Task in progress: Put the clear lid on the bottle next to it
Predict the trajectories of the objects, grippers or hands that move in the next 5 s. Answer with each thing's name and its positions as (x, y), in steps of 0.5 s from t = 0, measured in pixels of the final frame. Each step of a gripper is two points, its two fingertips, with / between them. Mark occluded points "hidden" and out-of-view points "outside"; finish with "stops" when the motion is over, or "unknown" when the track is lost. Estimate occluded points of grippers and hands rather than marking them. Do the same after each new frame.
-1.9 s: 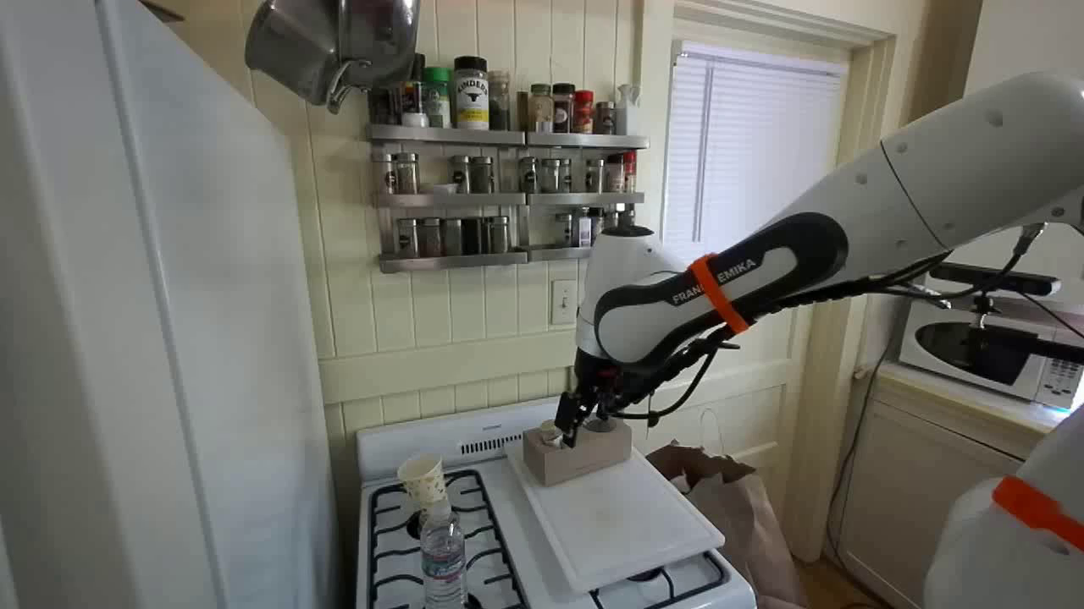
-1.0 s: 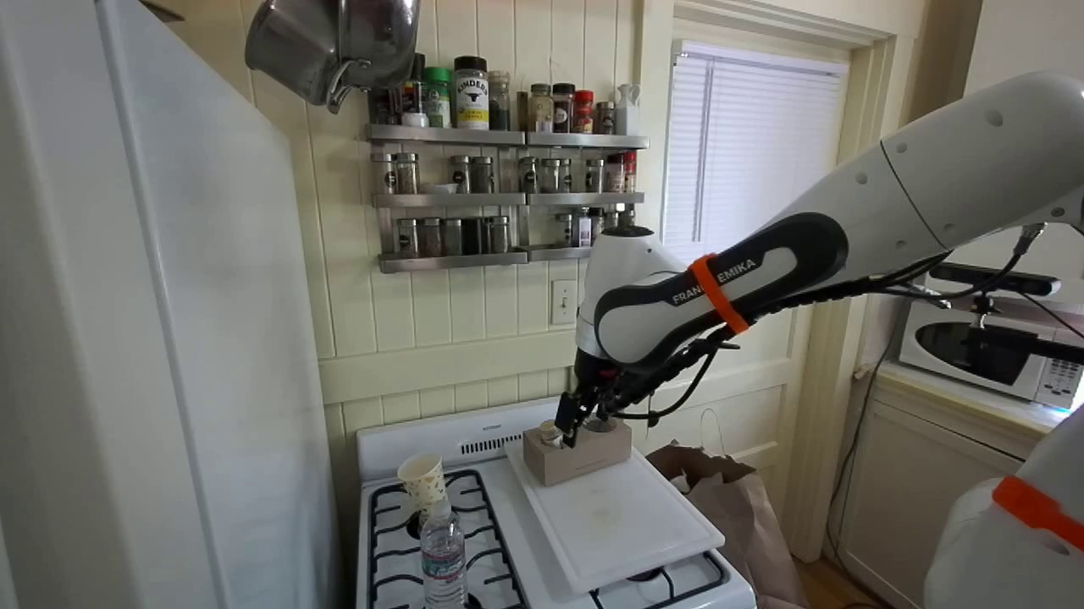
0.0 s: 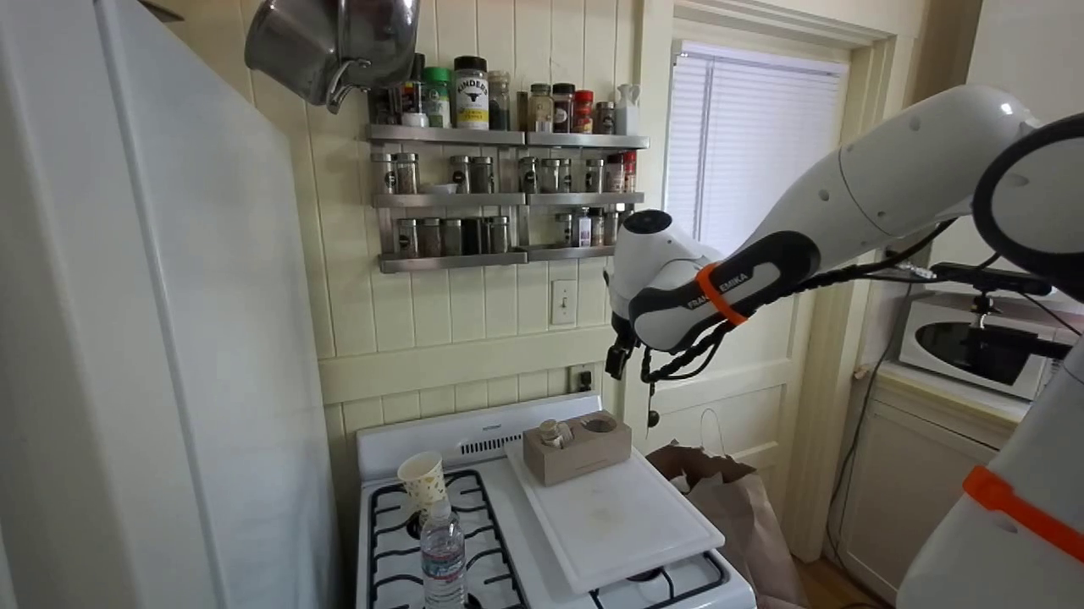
gripper: (634, 346)/(617, 377) (622, 343)/(614, 376) (595, 369)/(593, 403) (581, 387)/(581, 421) (581, 385)/(592, 419) (580, 388)/(594, 420) (586, 394)/(601, 421) (574, 403)/(586, 428) (571, 408)/(584, 431) (563, 415)/(573, 434) (562, 424)/(572, 441)

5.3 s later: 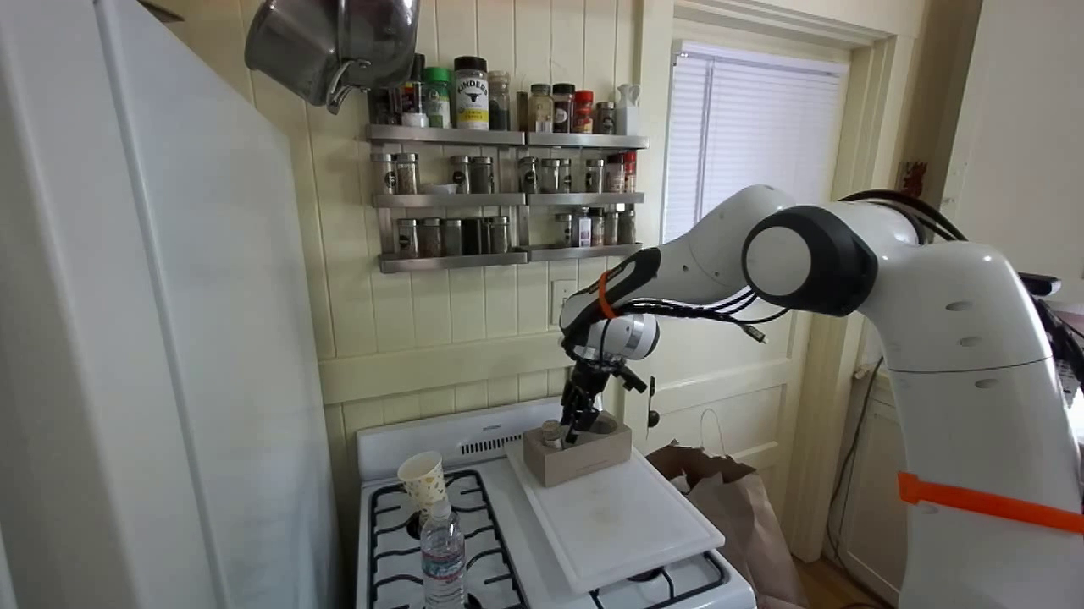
gripper: (564, 431)/(570, 443) (567, 412)/(573, 425) (580, 387)/(588, 402) (580, 361)/(591, 376) (571, 360)/(583, 375) (571, 364)/(585, 379) (548, 383)/(565, 395) (526, 401)/(543, 411) (518, 405)/(536, 416) (538, 407)/(555, 417) (540, 411)/(556, 422)

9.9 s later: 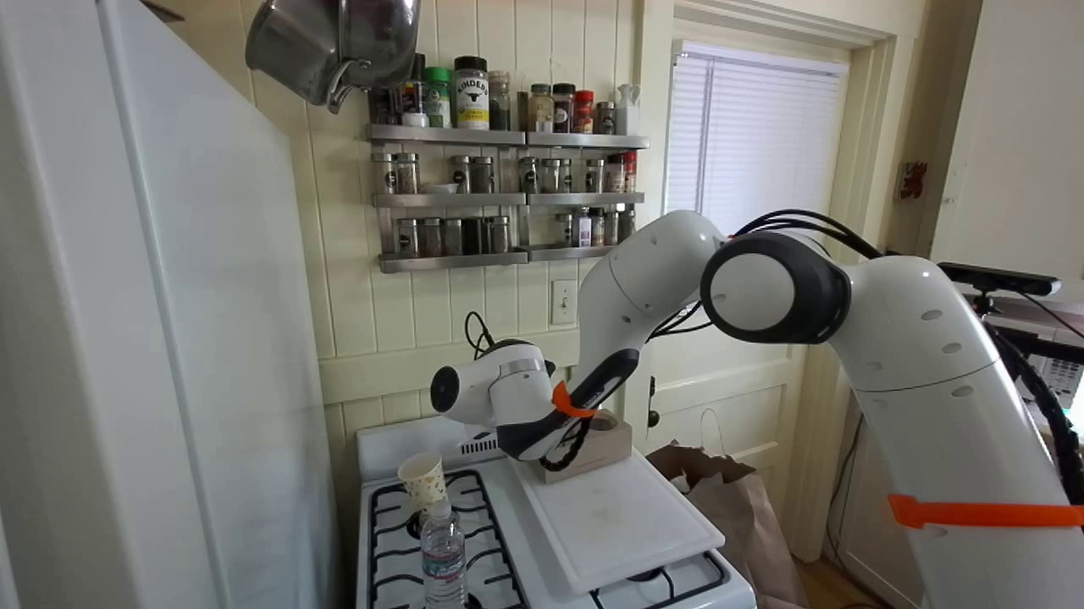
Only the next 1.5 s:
gripper: (543, 413)/(560, 420) (535, 420)/(567, 433) (534, 400)/(563, 423) (535, 388)/(556, 421)

